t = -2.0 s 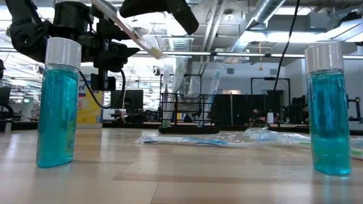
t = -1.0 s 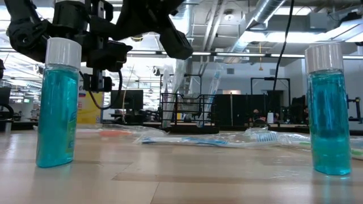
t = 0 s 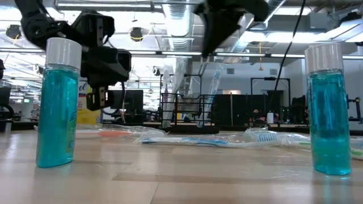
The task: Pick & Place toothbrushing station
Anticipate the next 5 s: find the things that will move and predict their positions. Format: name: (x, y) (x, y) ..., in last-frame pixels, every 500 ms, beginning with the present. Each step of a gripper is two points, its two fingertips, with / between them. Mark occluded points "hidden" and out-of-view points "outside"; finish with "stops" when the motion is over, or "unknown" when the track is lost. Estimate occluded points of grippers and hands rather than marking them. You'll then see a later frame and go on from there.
wrapped orange toothbrush: (102, 133) (102, 133) (102, 133) (102, 133) (106, 128) (109, 122) (117, 109) (138, 66) (155, 32) (158, 27) (163, 48)
robot's left gripper: (126, 78)/(126, 78) (119, 99)/(119, 99) (115, 103)/(115, 101) (130, 122)/(131, 118) (131, 136)/(131, 135) (132, 135)/(132, 135) (143, 105)/(143, 105) (160, 48)/(160, 48) (165, 18)/(165, 17) (161, 17)/(161, 17) (166, 31)/(166, 30)
robot's right gripper: (204, 57)/(204, 57) (249, 71)/(249, 71) (258, 71)/(258, 71) (256, 71)/(256, 71) (254, 70)/(254, 70) (253, 70)/(253, 70) (253, 70)/(253, 70) (251, 70)/(251, 70) stops

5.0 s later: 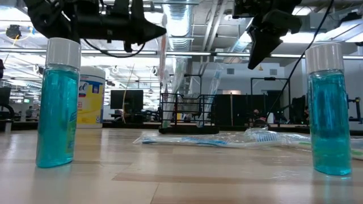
wrapped orange toothbrush: (163, 48) (165, 54) (168, 62) (171, 75) (172, 89) stops
robot's left gripper: (166, 31)/(166, 30) (167, 38)/(167, 38) (170, 43)/(170, 43) (174, 58)/(174, 58) (175, 71)/(175, 71) (175, 77)/(176, 77) (176, 77)/(176, 77) (167, 72)/(170, 70) (155, 63)/(158, 60) (162, 67)/(163, 65) (178, 73)/(178, 70)
robot's right gripper: (249, 69)/(249, 69) (248, 68)/(248, 68) (247, 68)/(247, 68) (246, 67)/(246, 67) (246, 67)/(246, 67) (246, 67)/(246, 67) (245, 67)/(245, 67) (243, 66)/(243, 66) stops

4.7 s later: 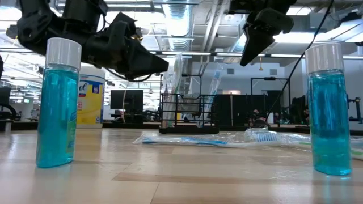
wrapped blue toothbrush: (211, 141) (211, 141) (211, 141) (211, 141) (211, 141) (211, 141) (211, 141) (212, 141) (219, 141) (196, 93) (173, 26)
robot's left gripper: (167, 68)/(168, 66) (188, 60)/(188, 57) (197, 43)/(197, 38) (221, 74)/(221, 70) (243, 106)/(244, 104) (234, 117)/(234, 116) (213, 139)/(211, 140) (207, 144)/(206, 144) (214, 138)/(214, 138) (197, 90)/(197, 90) (169, 24)/(169, 24)
robot's right gripper: (241, 65)/(241, 65) (241, 65)/(241, 65) (241, 65)/(241, 65) (240, 65)/(240, 65) (240, 64)/(240, 64) (240, 64)/(240, 64) (240, 64)/(240, 64) (240, 65)/(240, 65) (240, 65)/(240, 65) (240, 64)/(240, 64) (222, 54)/(222, 54)

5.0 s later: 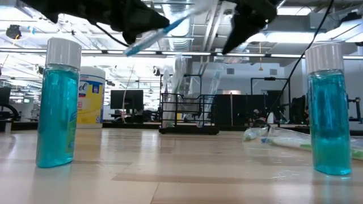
wrapped blue toothbrush: (173, 26) (159, 6) (153, 0) (153, 0) (153, 0) (153, 0) (152, 0) (154, 0) (161, 0) (170, 4) (182, 16)
robot's left gripper: (169, 24)/(169, 24) outside outside outside outside outside outside outside outside outside outside
robot's right gripper: (222, 54)/(222, 54) (189, 15)/(189, 15) (177, 2)/(177, 2) outside outside outside outside outside outside outside outside

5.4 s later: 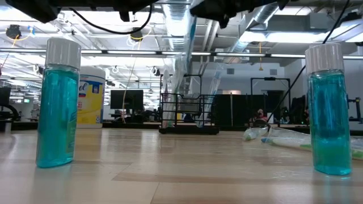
wrapped blue toothbrush: (192, 27) (200, 41) (205, 49) (210, 60) (214, 71) (213, 86) (211, 93) (210, 93) (211, 93) stops
robot's right gripper: (191, 12)/(191, 12) (196, 32)/(196, 32) (200, 39)/(200, 39) (206, 41)/(206, 41) (212, 53)/(212, 53) (211, 66)/(211, 66) (207, 77)/(207, 77) (207, 76)/(208, 78) (208, 67)/(209, 70) (211, 69)/(211, 73) (211, 70)/(212, 75)

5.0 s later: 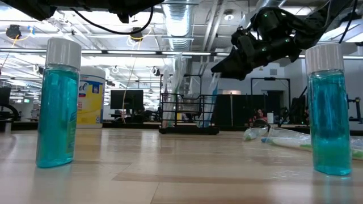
wrapped green toothbrush: (255, 134) (255, 134) (255, 134) (255, 134) (255, 134) (255, 134) (252, 133) (250, 133) (250, 133) (250, 132) (250, 128)
robot's right gripper: (211, 70)/(212, 75) (216, 58)/(217, 63) (236, 66)/(235, 71) (252, 90)/(252, 94) (260, 113)/(263, 118) (258, 116)/(264, 121) (258, 128)/(265, 132) (246, 129)/(253, 133) (247, 131)/(254, 135) (248, 133)/(249, 133) (242, 124)/(242, 124)

